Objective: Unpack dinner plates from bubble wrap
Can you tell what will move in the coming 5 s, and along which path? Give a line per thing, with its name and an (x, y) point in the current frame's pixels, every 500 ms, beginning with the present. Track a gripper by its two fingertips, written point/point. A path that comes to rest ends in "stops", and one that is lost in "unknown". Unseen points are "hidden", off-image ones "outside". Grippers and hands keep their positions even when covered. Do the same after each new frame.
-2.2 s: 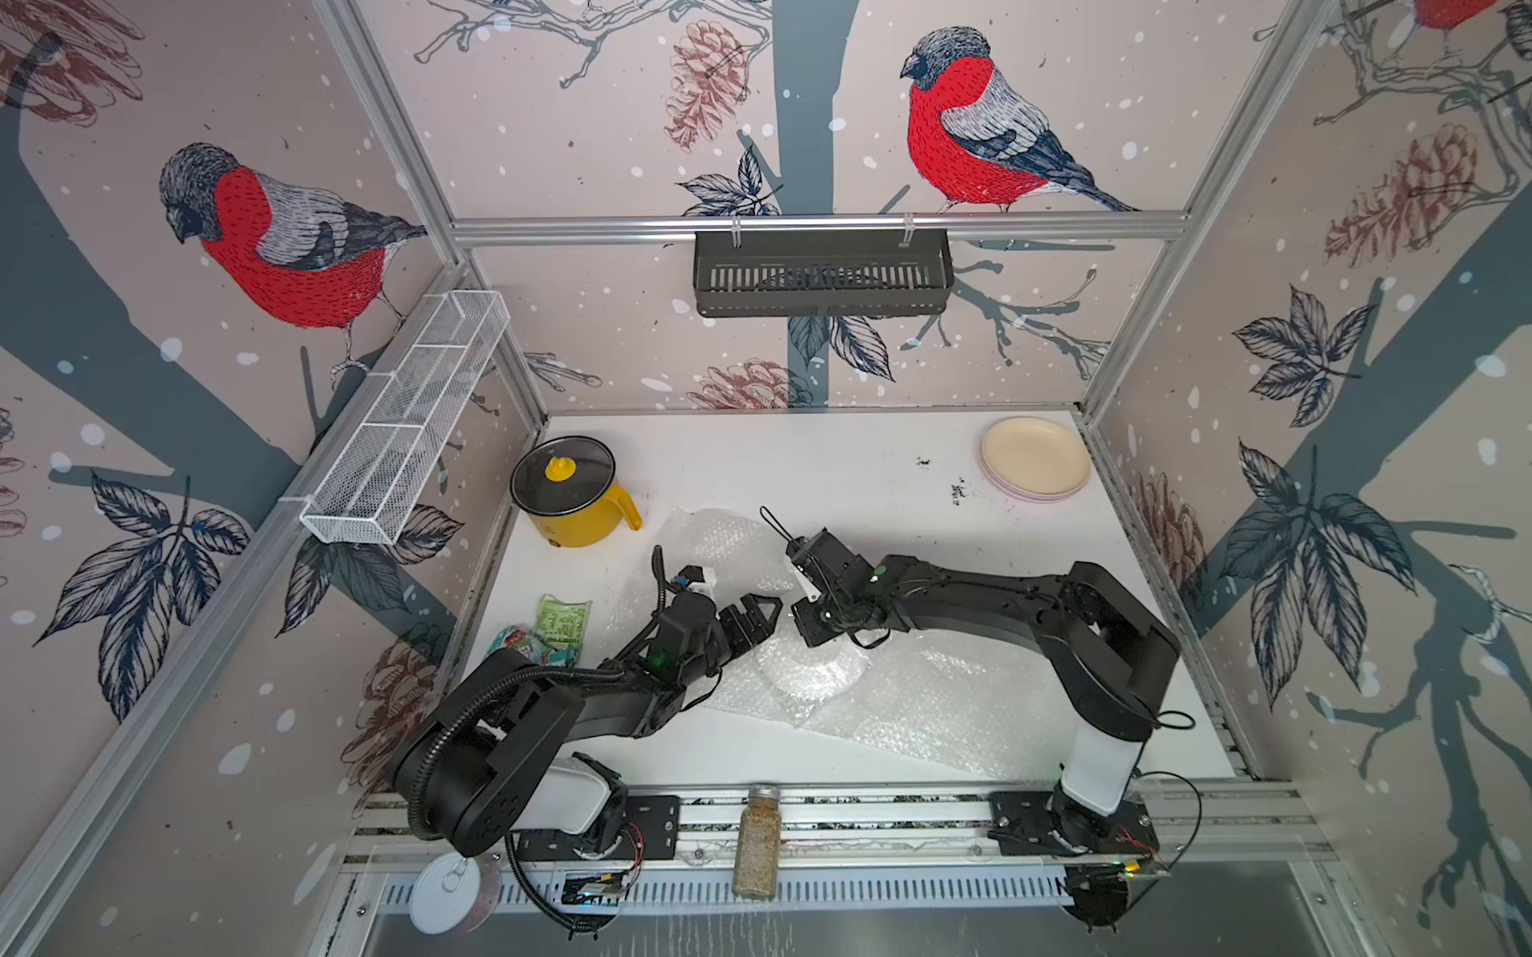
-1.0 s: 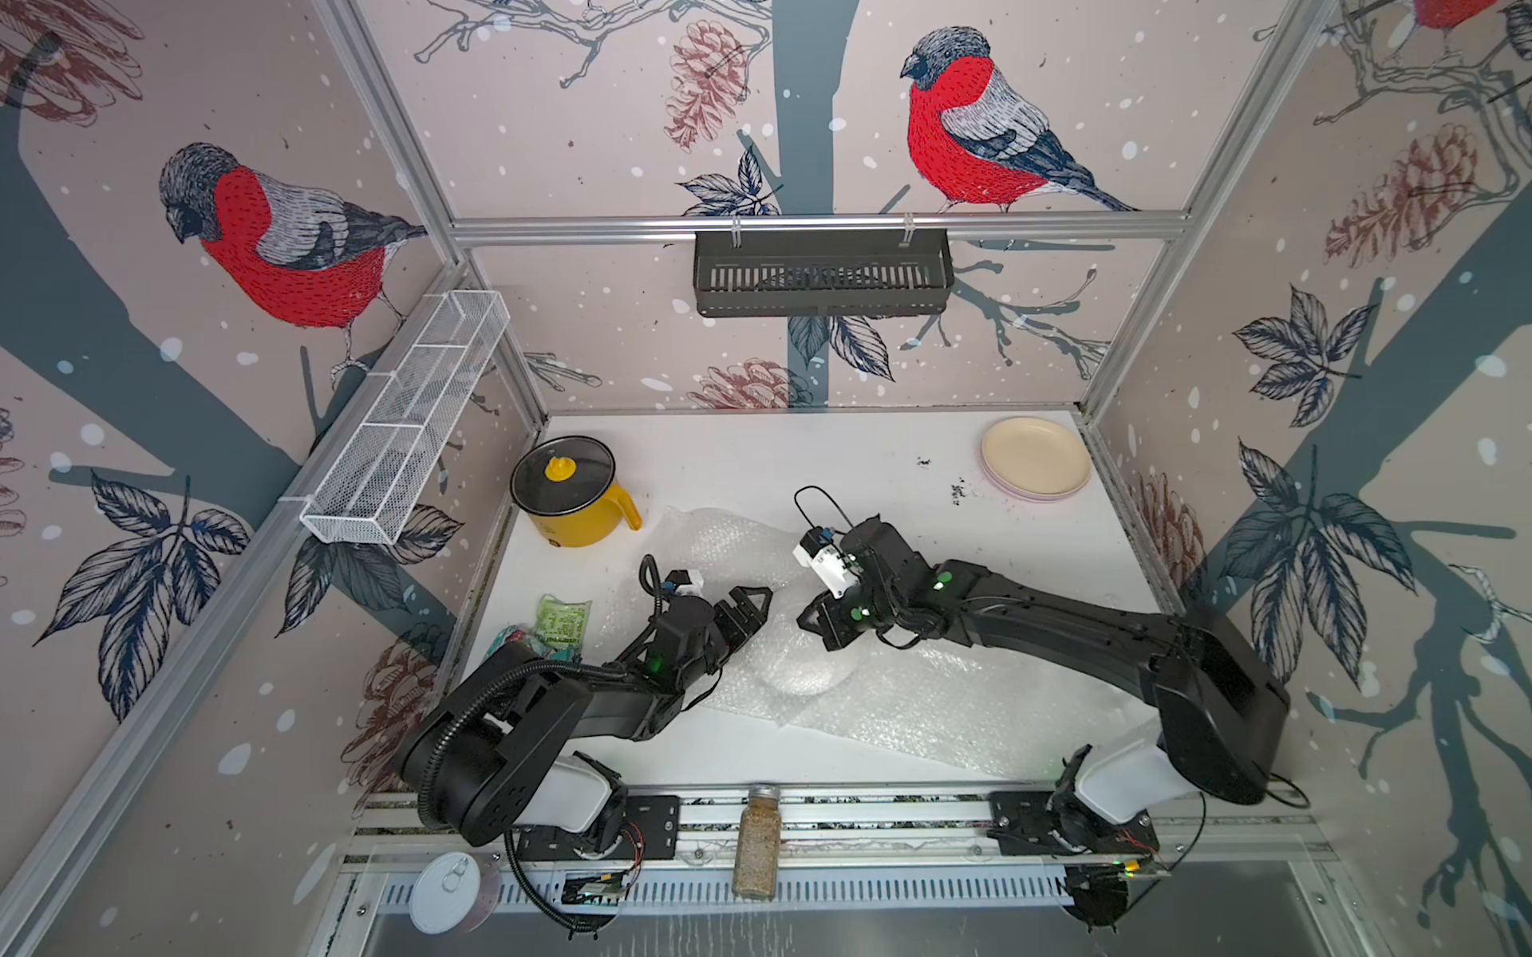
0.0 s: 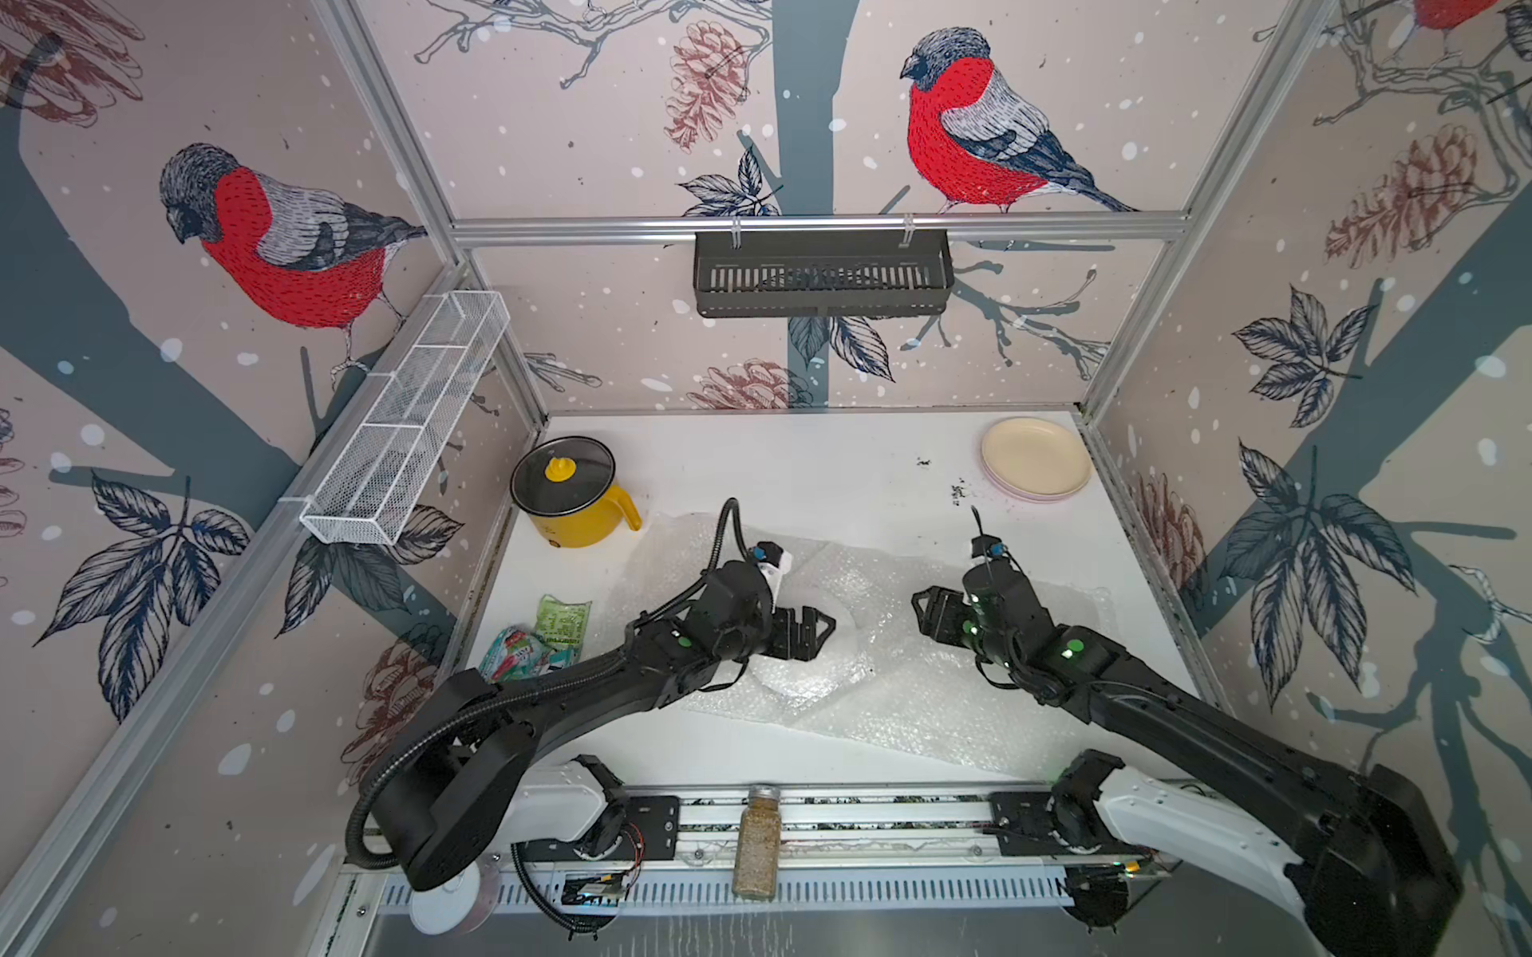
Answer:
robot's left gripper: (785, 614)/(831, 621) (857, 652)/(895, 672) (890, 634)/(921, 653) (901, 639)/(930, 693) (922, 654)/(930, 667) (900, 603)/(902, 604) (909, 552)/(912, 553) (915, 567)/(941, 576) (805, 579)/(846, 586) (739, 609)/(779, 594) (783, 588)/(823, 589)
robot's right gripper: (912, 599)/(945, 607) (915, 609)/(952, 626) (908, 596)/(942, 612) (911, 585)/(950, 603) (939, 602)/(983, 630) (940, 609)/(984, 639) (936, 599)/(978, 627) (964, 574)/(1013, 604) (867, 566)/(921, 572) (855, 624)/(909, 628) (928, 591)/(975, 611)

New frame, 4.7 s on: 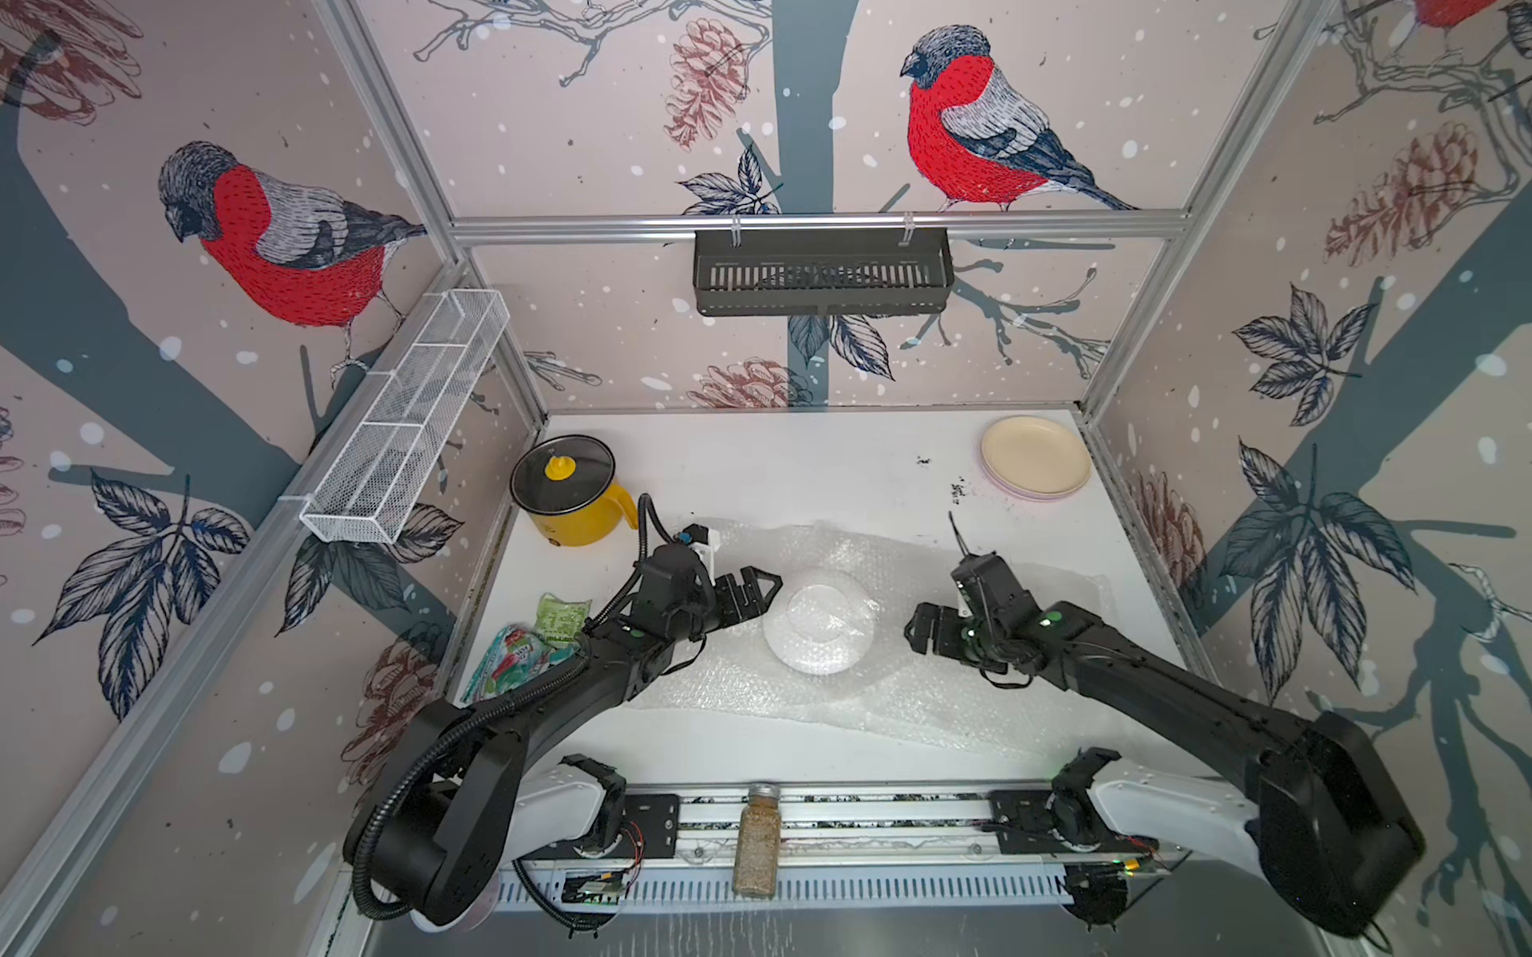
white plate with orange pattern: (819, 624) (819, 624) (819, 624) (819, 624) (819, 624) (819, 624) (819, 620) (815, 610) (811, 600) (805, 581) (801, 568)
robot's left gripper: (741, 598)/(780, 583) (814, 609)/(852, 616) (851, 655)/(888, 662) (929, 699)/(960, 719) (885, 637)/(934, 669) (844, 609)/(896, 640) (836, 603)/(883, 633) (814, 595)/(858, 624) (806, 586)/(842, 610) (811, 581)/(830, 593) (783, 548)/(786, 550)
robot's right gripper: (904, 633)/(958, 648) (914, 569)/(961, 589) (924, 550)/(970, 574) (935, 543)/(979, 568) (925, 571)/(967, 592) (919, 619)/(931, 625) (920, 632)/(930, 637) (920, 628)/(929, 633) (920, 627)/(928, 632) (920, 627)/(928, 631) (913, 596)/(922, 600)

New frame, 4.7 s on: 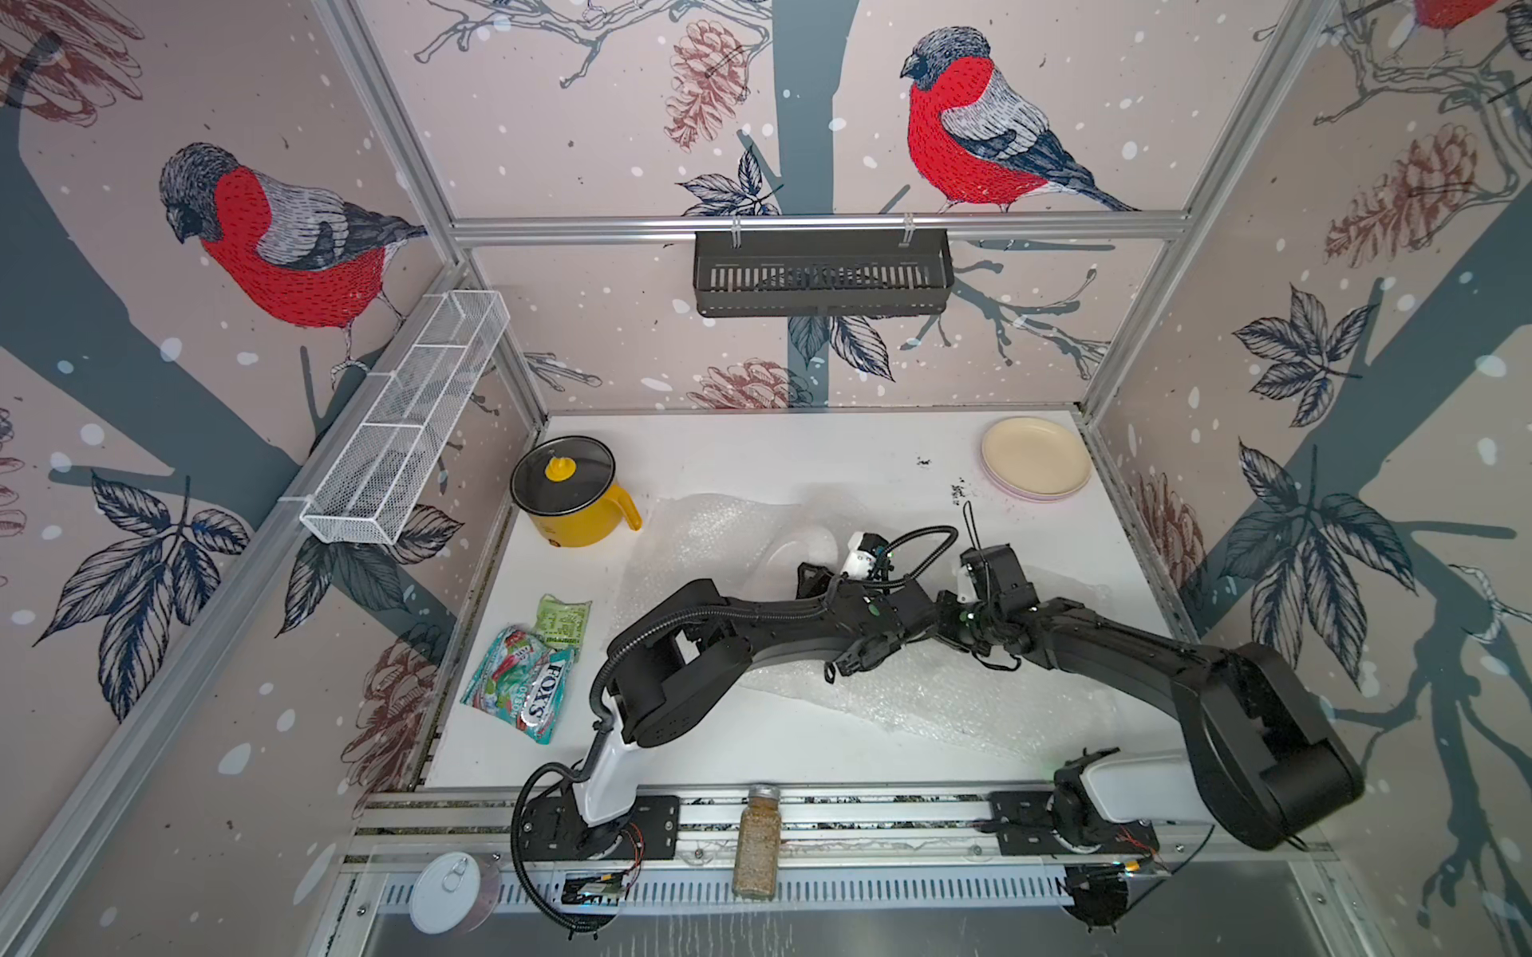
white plate with orange pattern: (802, 572) (801, 566) (800, 560) hidden hidden (813, 547) (822, 586) (814, 607) stops
clear bubble wrap sheet: (871, 620) (876, 617) (881, 615) (887, 613) (902, 605) (919, 595) (917, 609) stops
robot's left gripper: (804, 569)/(814, 574) (783, 540)/(788, 542) (785, 540)/(790, 542) (784, 541)/(789, 543) (777, 511)/(783, 513) (791, 523)/(797, 524) (800, 567)/(805, 567) (774, 586)/(801, 580) (741, 596)/(786, 599) (759, 626)/(808, 647) (756, 623)/(806, 642)
robot's right gripper: (918, 623)/(926, 627) (905, 555)/(925, 563) (957, 598)/(992, 616) (955, 591)/(965, 597) (992, 540)/(993, 541) (1074, 545)/(1077, 547) (1070, 576)/(1076, 581) (1026, 520)/(1073, 546) (863, 573)/(899, 575) (846, 608)/(861, 608) (837, 587)/(858, 586)

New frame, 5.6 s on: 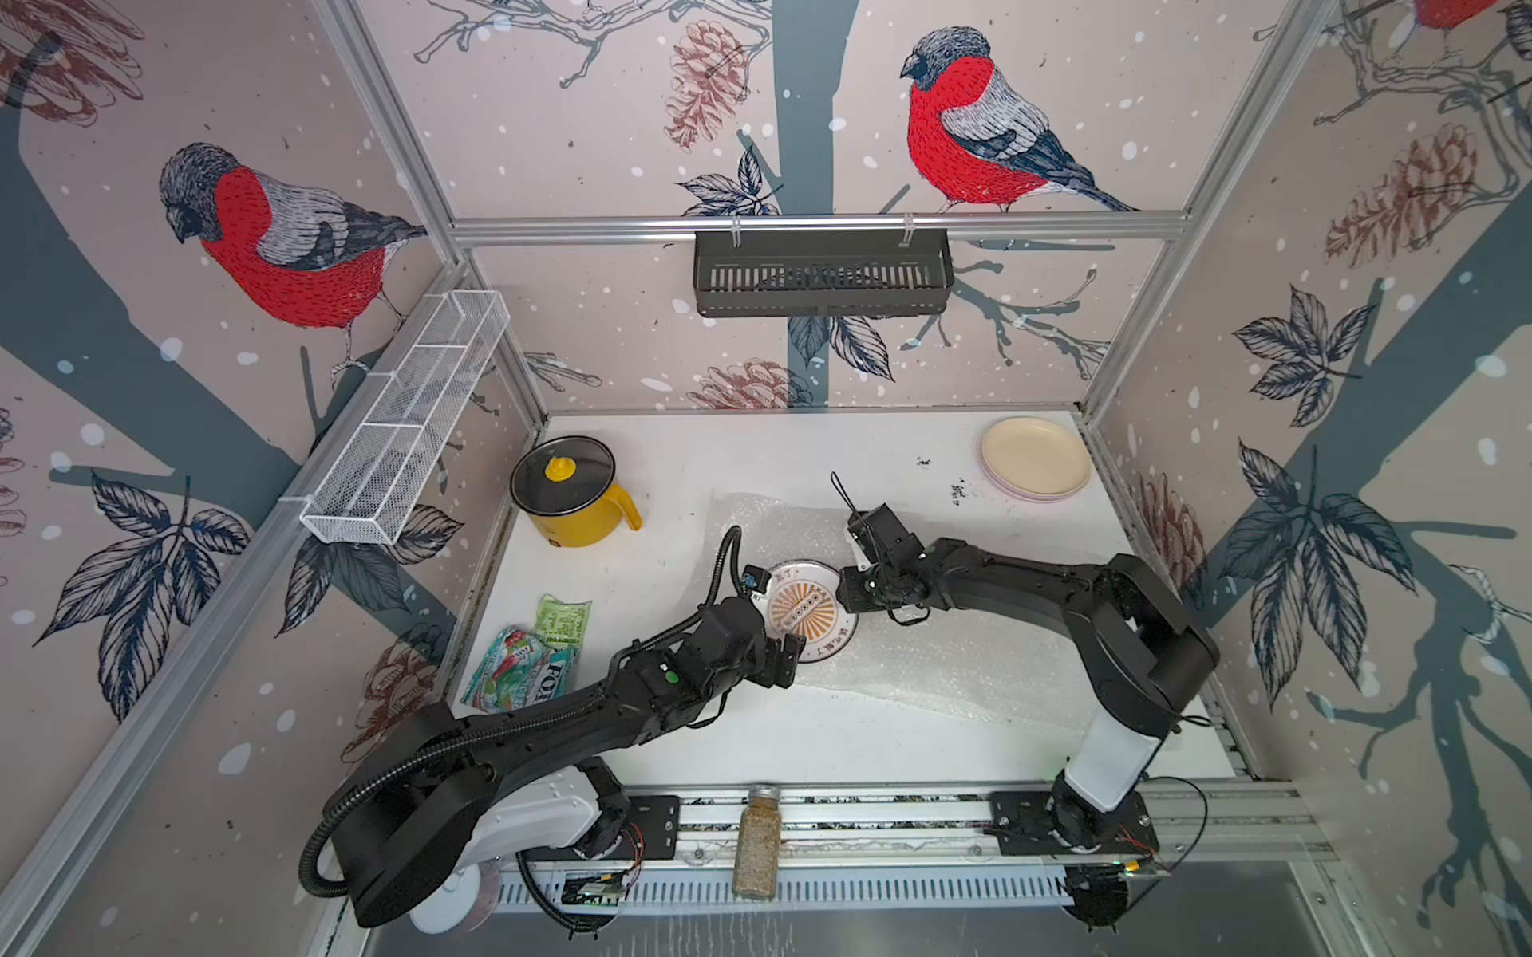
white plate with orange pattern: (804, 612) (800, 610) (795, 608) (833, 574) (925, 527) (1048, 483) (1066, 459) (1041, 459) stops
robot's left gripper: (753, 623)/(803, 640) (752, 623)/(802, 640) (751, 623)/(802, 640) (739, 608)/(792, 623) (740, 587)/(795, 596) (742, 594)/(796, 603) (767, 572)/(823, 584) (795, 565)/(848, 585) (782, 563)/(837, 582) (765, 562)/(815, 569) (768, 554)/(799, 556)
robot's right gripper: (836, 596)/(854, 595) (838, 594)/(852, 592) (837, 584)/(839, 584) (872, 546)/(874, 546) (976, 519)/(978, 520) (1106, 498)/(1107, 499) (1118, 479)/(1118, 480) (1086, 474)/(1087, 475) (1083, 448)/(1095, 476) (998, 495)/(1034, 529) (919, 588)/(964, 607)

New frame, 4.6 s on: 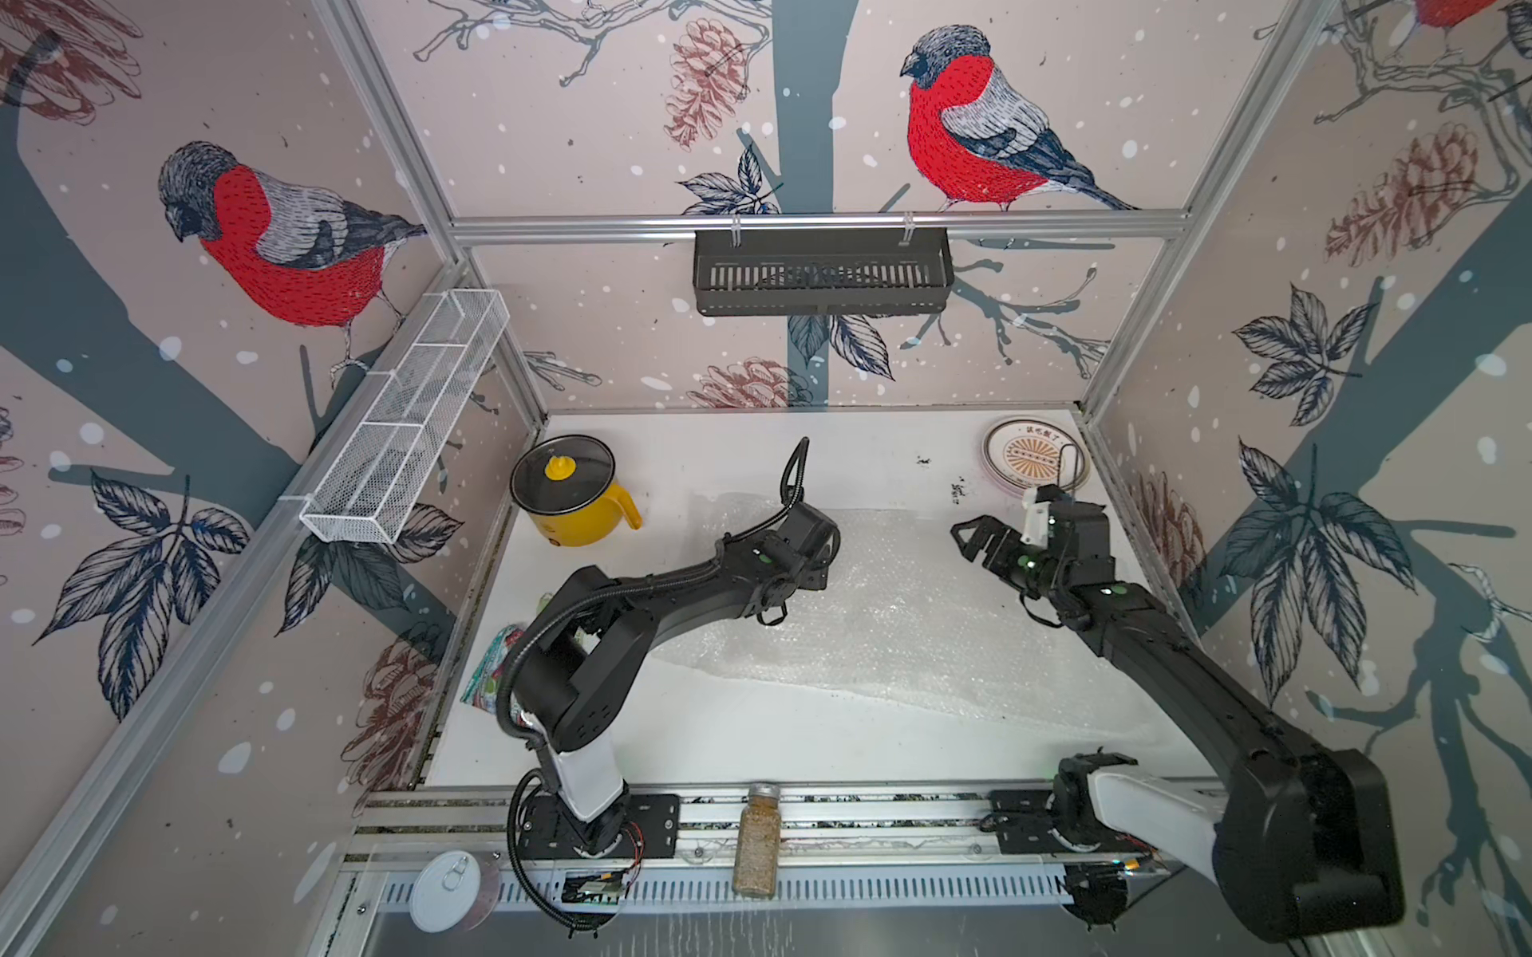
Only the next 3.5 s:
robot's left gripper: (775, 554)/(818, 558) (768, 554)/(793, 556) (778, 542)/(779, 542) (733, 538)/(738, 537) (673, 545)/(689, 538) (666, 522)/(717, 505) (593, 561)/(649, 534) (571, 560)/(628, 541)
robot's right gripper: (957, 528)/(997, 555) (918, 595)/(963, 615) (927, 587)/(967, 614) (940, 575)/(976, 605) (945, 573)/(981, 604) (976, 515)/(1019, 541) (1051, 537)/(1110, 567) (1046, 549)/(1106, 575)

